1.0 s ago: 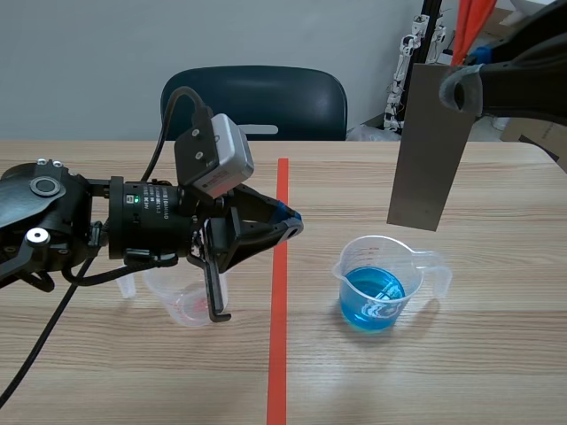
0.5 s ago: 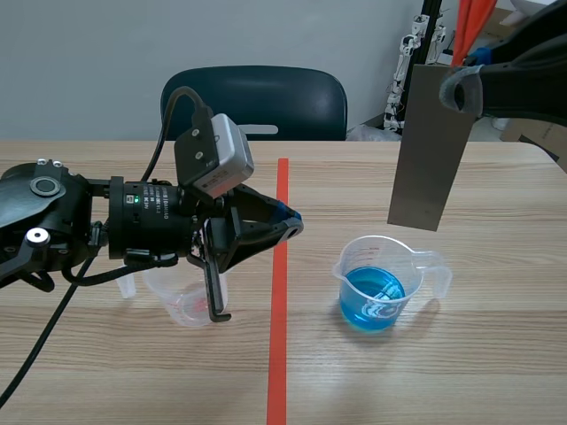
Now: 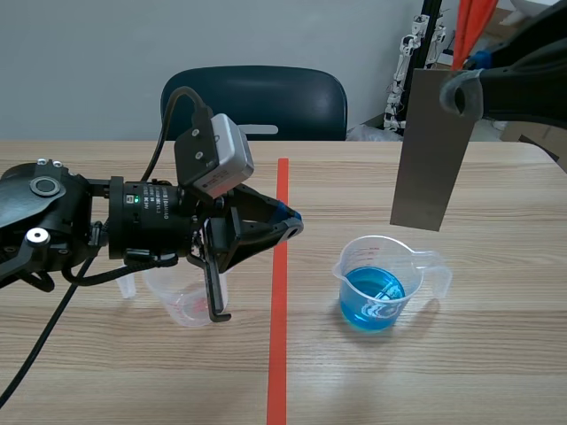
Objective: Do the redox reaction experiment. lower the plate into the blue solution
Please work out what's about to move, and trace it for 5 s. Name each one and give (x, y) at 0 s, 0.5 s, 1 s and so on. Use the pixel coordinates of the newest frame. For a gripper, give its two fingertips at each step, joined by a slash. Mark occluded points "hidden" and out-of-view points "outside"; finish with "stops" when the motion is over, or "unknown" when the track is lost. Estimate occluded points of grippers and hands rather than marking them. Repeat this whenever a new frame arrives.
metal plate with red loop: (432, 143) (429, 143) (420, 148) (416, 152) (410, 162) (406, 182) (397, 202) (389, 223) (384, 235) (381, 242) (380, 251)
robot's left gripper: (296, 227)/(296, 227) (278, 231)/(278, 231) (144, 268)/(144, 268) (59, 385)/(59, 385) outside outside (169, 404)/outside (170, 402)/outside (165, 389)/outside stops
robot's right gripper: (457, 84)/(457, 84) (450, 87)/(451, 86) (436, 97)/(436, 96) (433, 107)/(433, 107) (424, 118)/(425, 117) (414, 141)/(414, 140) (393, 170)/(393, 169) (383, 193)/(383, 193) (404, 204)/(404, 203) (390, 215)/(390, 214) (390, 223)/(390, 222)

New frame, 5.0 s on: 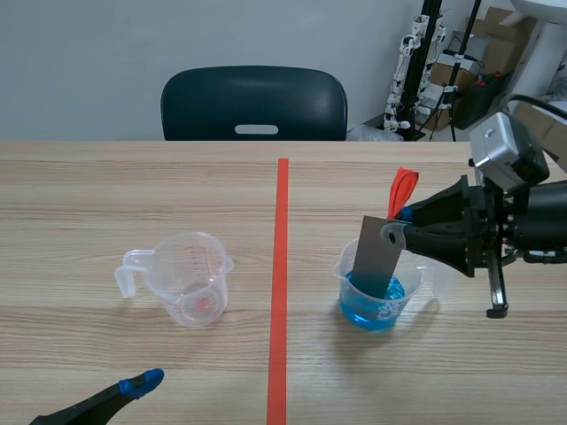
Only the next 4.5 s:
metal plate with red loop: (380, 251) (386, 258) (391, 261) stops
robot's right gripper: (390, 223)/(390, 222) (397, 231)/(397, 231) (401, 236)/(401, 235) stops

